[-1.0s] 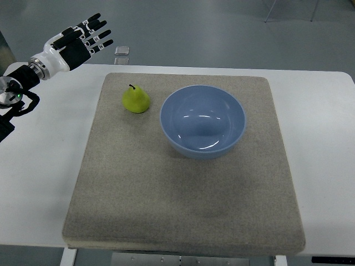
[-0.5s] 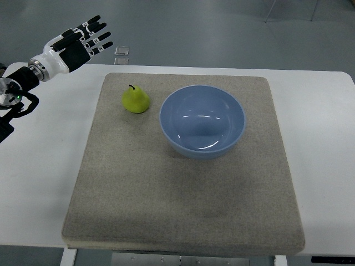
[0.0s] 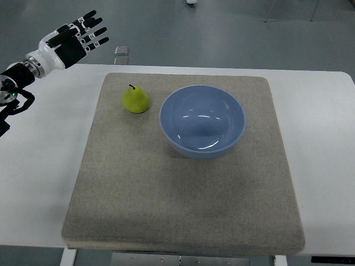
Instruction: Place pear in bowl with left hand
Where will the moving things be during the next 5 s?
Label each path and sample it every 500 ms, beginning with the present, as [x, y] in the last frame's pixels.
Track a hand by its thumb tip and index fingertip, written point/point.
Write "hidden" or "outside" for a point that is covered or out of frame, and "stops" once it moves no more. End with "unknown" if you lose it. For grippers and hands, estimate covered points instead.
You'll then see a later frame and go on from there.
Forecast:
green pear: [136, 100] [136, 100] [136, 100] [136, 100] [136, 100] [136, 100] [135, 101] [133, 91] [141, 73] [179, 99] [199, 119]
black and white robot hand: [77, 31]/[95, 12] [104, 49]/[106, 17] [106, 84]/[116, 48] [114, 97]/[133, 64] [120, 109]/[145, 77] [124, 115]/[149, 86] [126, 116]/[148, 90] [126, 106]/[144, 83] [133, 90]/[155, 65] [168, 115]/[196, 93] [187, 132]/[214, 111]

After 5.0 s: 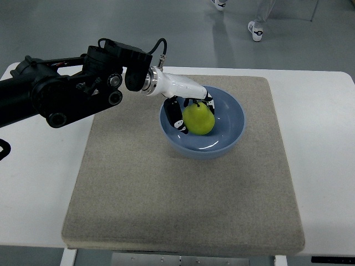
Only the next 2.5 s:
green pear: [199, 118] [198, 125] stops
black and white robot hand: [187, 132]/[214, 112] [183, 129]/[220, 101] [187, 70]/[211, 25] [172, 49]/[175, 9] [136, 30]/[130, 6] [91, 51]/[110, 32]

